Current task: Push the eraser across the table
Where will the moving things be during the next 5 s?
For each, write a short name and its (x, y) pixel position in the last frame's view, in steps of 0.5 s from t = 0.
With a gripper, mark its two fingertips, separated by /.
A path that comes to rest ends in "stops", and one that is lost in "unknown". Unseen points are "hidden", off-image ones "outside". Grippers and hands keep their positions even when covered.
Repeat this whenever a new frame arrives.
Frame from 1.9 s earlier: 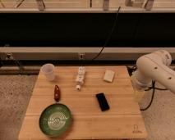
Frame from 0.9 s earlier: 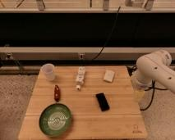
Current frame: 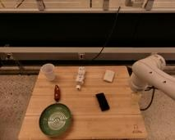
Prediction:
robot's right gripper: (132, 105)/(127, 85) (130, 107)/(125, 88) (128, 111)/(123, 91) (127, 113)/(122, 94) (125, 113)/(121, 97) (120, 111)/(118, 102) (115, 107)/(115, 106) (111, 106)/(110, 105) (106, 105)/(106, 103) (103, 103)/(103, 102) (101, 102)/(101, 101)

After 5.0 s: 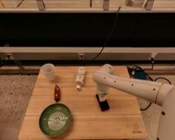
robot's right gripper: (101, 102)/(101, 101) (101, 101)/(101, 100) (101, 100)/(101, 99) (101, 99)/(101, 98) (102, 99)/(101, 98) (102, 99)/(102, 98) (103, 99)/(102, 98) (103, 99)/(103, 98) stops

